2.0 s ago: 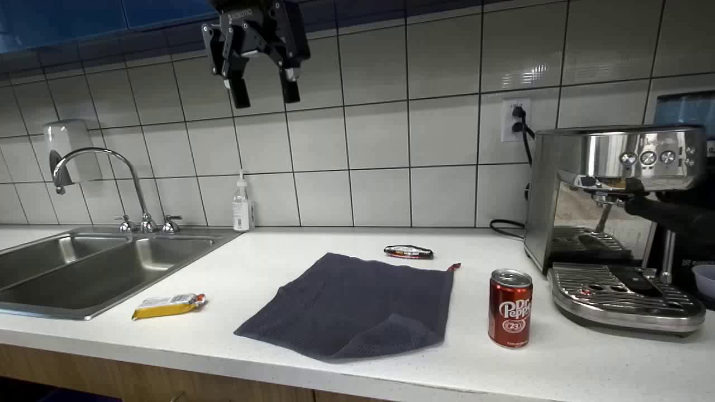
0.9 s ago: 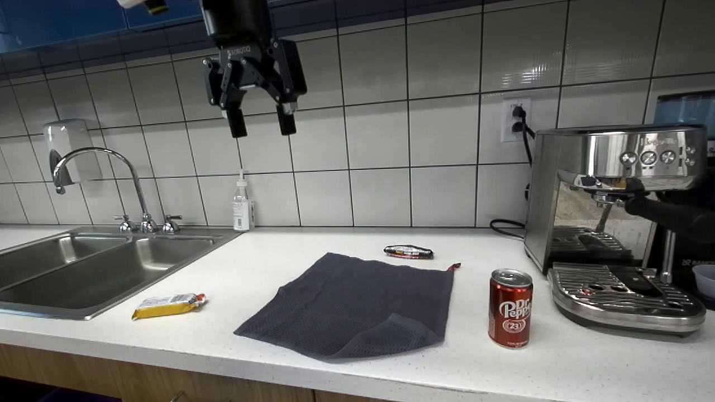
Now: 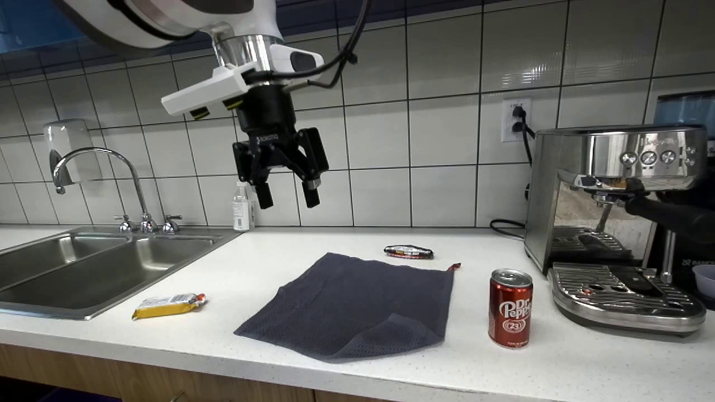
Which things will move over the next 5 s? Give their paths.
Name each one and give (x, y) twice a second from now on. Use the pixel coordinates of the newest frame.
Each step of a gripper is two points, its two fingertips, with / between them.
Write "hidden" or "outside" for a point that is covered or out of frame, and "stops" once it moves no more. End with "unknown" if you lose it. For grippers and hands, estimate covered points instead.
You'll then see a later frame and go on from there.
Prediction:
gripper: (314, 205)/(269, 208) (339, 243)/(297, 244) (358, 266)/(318, 268) (382, 284)/(341, 288) (402, 298)/(359, 304) (411, 307)/(368, 315) (409, 308)/(368, 317) (416, 314)/(374, 323) (423, 316)/(379, 325) (427, 319)/(383, 327) (428, 321)/(384, 329)

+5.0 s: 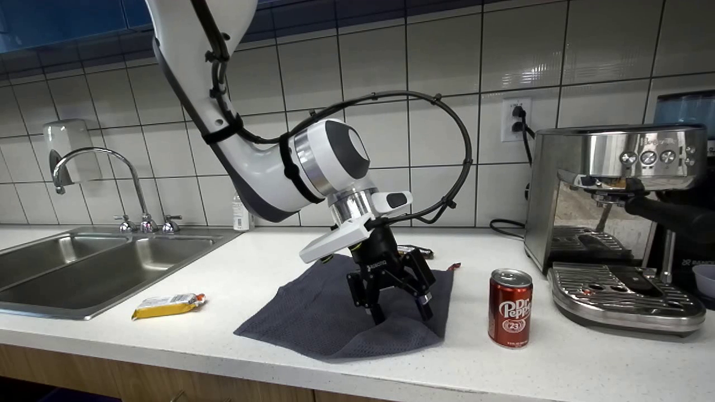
dark gray towel: (355, 306) (355, 306) (355, 306) (355, 304) (354, 297) (355, 290) (347, 287) (344, 285) (343, 283) stops
gripper: (428, 321)/(384, 329) (421, 329)/(396, 334) (411, 332)/(409, 333) (412, 316)/(410, 317) (414, 277)/(412, 278) (405, 251)/(403, 251) (379, 241)/(377, 242) (362, 238)/(360, 239) (347, 233)/(346, 234) (345, 228)/(343, 228) (340, 224)/(339, 225)

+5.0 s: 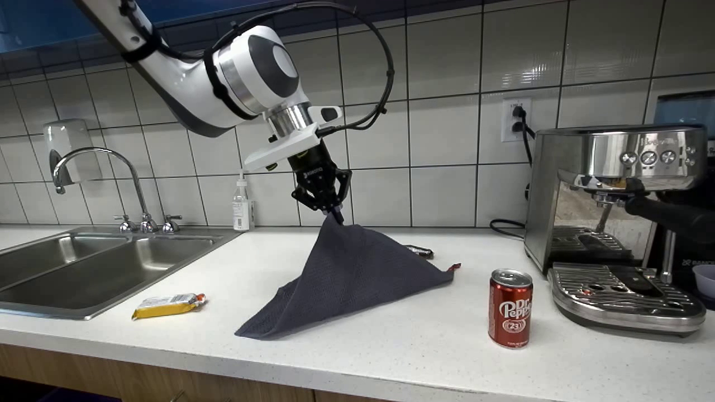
gripper: (340, 224)/(339, 225) (338, 221)/(336, 221) (340, 219)/(338, 220) (337, 222)/(336, 222) (335, 228)/(333, 228) (333, 234)/(332, 235) (329, 239)/(327, 240) (331, 245)/(329, 245) (333, 244)/(332, 244) (329, 251)/(328, 251) (330, 253)/(329, 253)

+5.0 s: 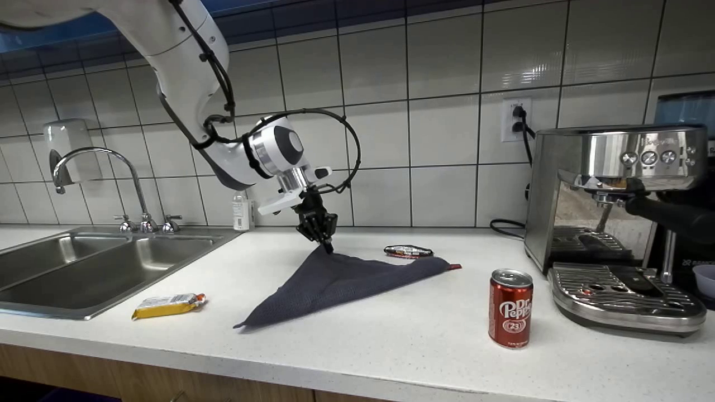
gripper: (330, 253)/(329, 253) (334, 248)/(333, 248) (339, 249)/(333, 250) (345, 244)/(325, 248) (349, 235)/(325, 241) (359, 232)/(333, 237) (376, 238)/(347, 240) (383, 243)/(352, 244) (382, 244)/(352, 244) (382, 247)/(353, 247) (390, 252)/(364, 249)

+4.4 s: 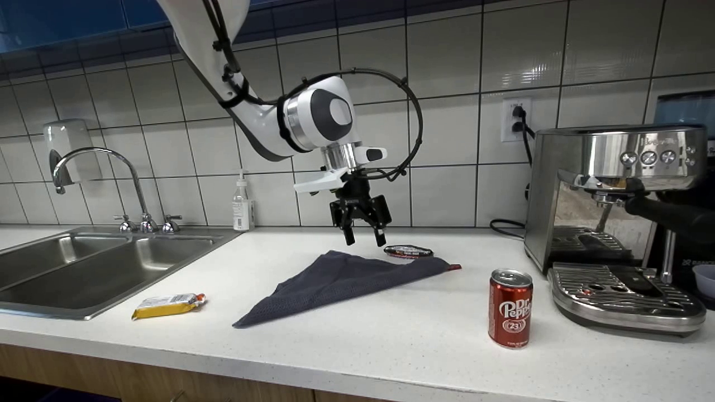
gripper: (382, 246)/(352, 246) (387, 252)/(360, 248) (404, 254)/(379, 250) (418, 258)/(395, 253) (434, 265)/(412, 259) (442, 270)/(420, 262) (442, 271)/(422, 265) (439, 273)/(431, 270) (439, 267)/(438, 267) (443, 259)/(442, 258) (436, 248)/(435, 248)

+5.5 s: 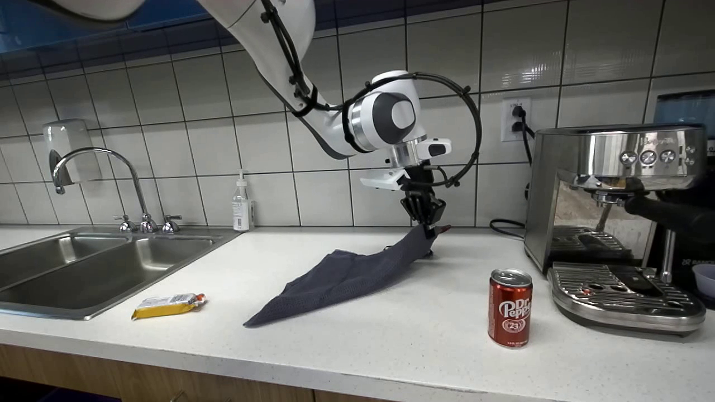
dark gray towel: (343, 278) (340, 277) (337, 278) (335, 278) (333, 278) (333, 278) (332, 278) (331, 278) (329, 279) (326, 280) (323, 281)
gripper: (432, 240)/(431, 239) (423, 236)/(423, 236) (406, 232)/(405, 232) (391, 228)/(391, 228) (384, 227)/(383, 227) (386, 223)/(384, 223) (381, 223)/(379, 223) (376, 225)/(375, 225) (368, 223)/(367, 223) (350, 230)/(349, 230) (338, 237)/(337, 237)

